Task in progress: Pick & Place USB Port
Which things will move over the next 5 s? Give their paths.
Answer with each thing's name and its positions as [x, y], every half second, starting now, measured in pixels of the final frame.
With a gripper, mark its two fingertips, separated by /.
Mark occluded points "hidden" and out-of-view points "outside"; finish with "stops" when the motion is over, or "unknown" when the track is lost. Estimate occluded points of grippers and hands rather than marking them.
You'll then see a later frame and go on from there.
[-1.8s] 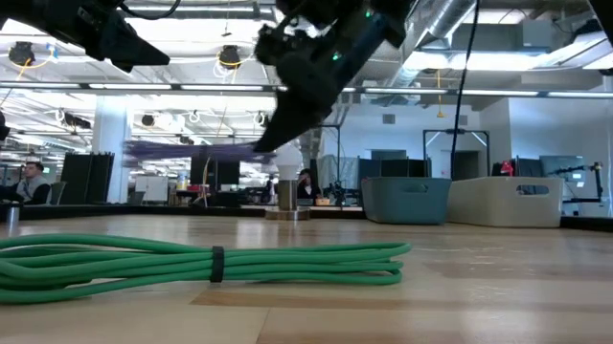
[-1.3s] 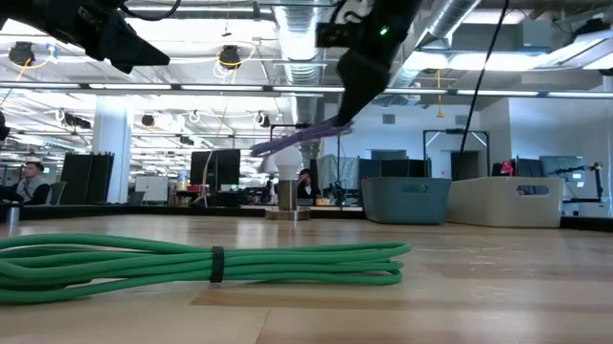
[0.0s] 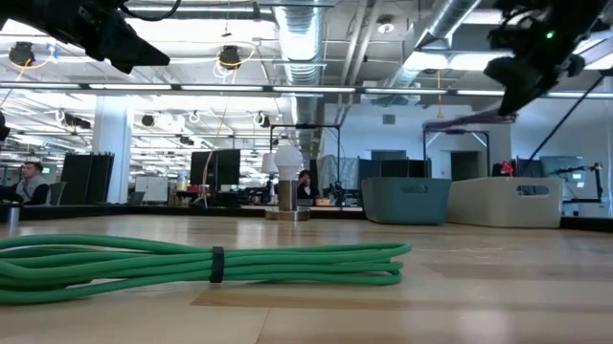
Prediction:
purple coiled cable: [469, 120] [487, 132] [506, 155] [526, 180] [529, 182] stops
robot's right gripper: [503, 115]/[506, 113] [521, 121]/[525, 120] [551, 163]/[556, 162] [547, 164]/[552, 163] [537, 168]/[552, 165] [516, 153]/[539, 152] [439, 61]/[444, 87] outside/[360, 20] [345, 5]/[335, 36] [372, 23]/[364, 70] [381, 134]/[368, 175]

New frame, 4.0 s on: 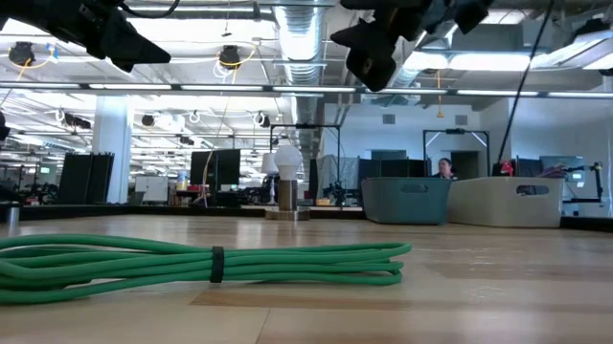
green coiled cable: [192, 267] [192, 266] [192, 264] [193, 264] [188, 269] [184, 221] [317, 130] [396, 103] [437, 121] [479, 139] [498, 152]
robot's left gripper: [169, 63]/[168, 63] [169, 63]/[168, 63] [169, 64]/[169, 63] [175, 84]/[175, 84] [184, 87]/[184, 87] stops
robot's right gripper: [345, 5]/[335, 36] [372, 23]/[364, 70] [381, 134]/[368, 175] [392, 226]/[376, 244] [397, 264]/[394, 266] [377, 217]/[377, 217] [399, 108]/[399, 108] [452, 78]/[452, 78] [485, 93]/[485, 93] [529, 117]/[529, 117] [523, 130]/[523, 130]

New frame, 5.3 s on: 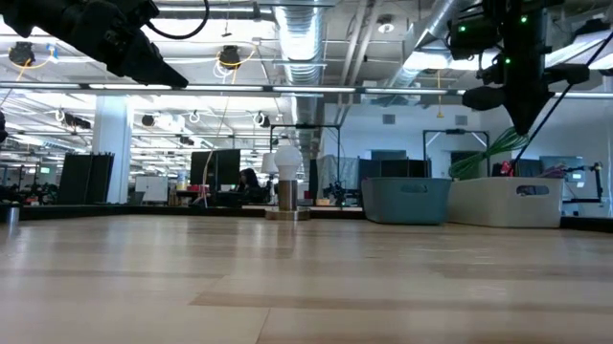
green coiled cable: [489, 155] [494, 175] [500, 185] hidden hidden hidden hidden hidden hidden hidden hidden
robot's left gripper: [185, 86]/[185, 85] [186, 85]/[185, 85] [186, 85]/[185, 85] [187, 84]/[186, 83] [193, 73]/[192, 73] [201, 55]/[200, 54] [201, 48]/[201, 47] [166, 0]/outside outside outside outside
robot's right gripper: [521, 133]/[521, 133] [519, 152]/[519, 152] [517, 161]/[521, 158] [498, 130]/[507, 126] [464, 91]/[471, 90] [461, 87]/[468, 87] [411, 45]/[415, 47] outside/[450, 2] outside/[495, 4] outside outside

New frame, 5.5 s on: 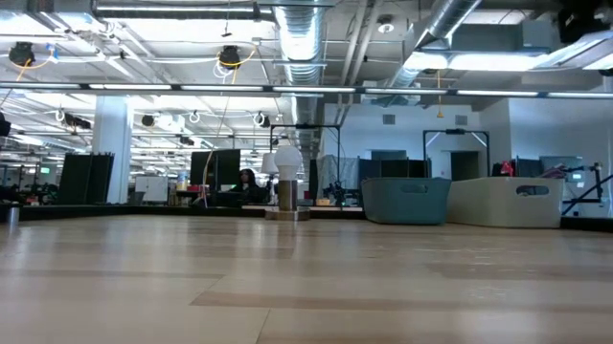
robot's left gripper: outside outside outside [109, 20]/[106, 18] [109, 22]/[106, 20] [109, 23]/[106, 22] [109, 24]/[106, 23] [109, 27]/[106, 25] [108, 40]/[105, 38] stops
robot's right gripper: outside outside/[520, 3] [516, 1]/[508, 15] [508, 16]/[500, 29] [489, 48]/[487, 57] [516, 7]/[504, 18] [501, 24]/[491, 34] [487, 67]/[480, 76] [489, 77]/[481, 84] [484, 80]/[478, 86] [484, 80]/[478, 86]

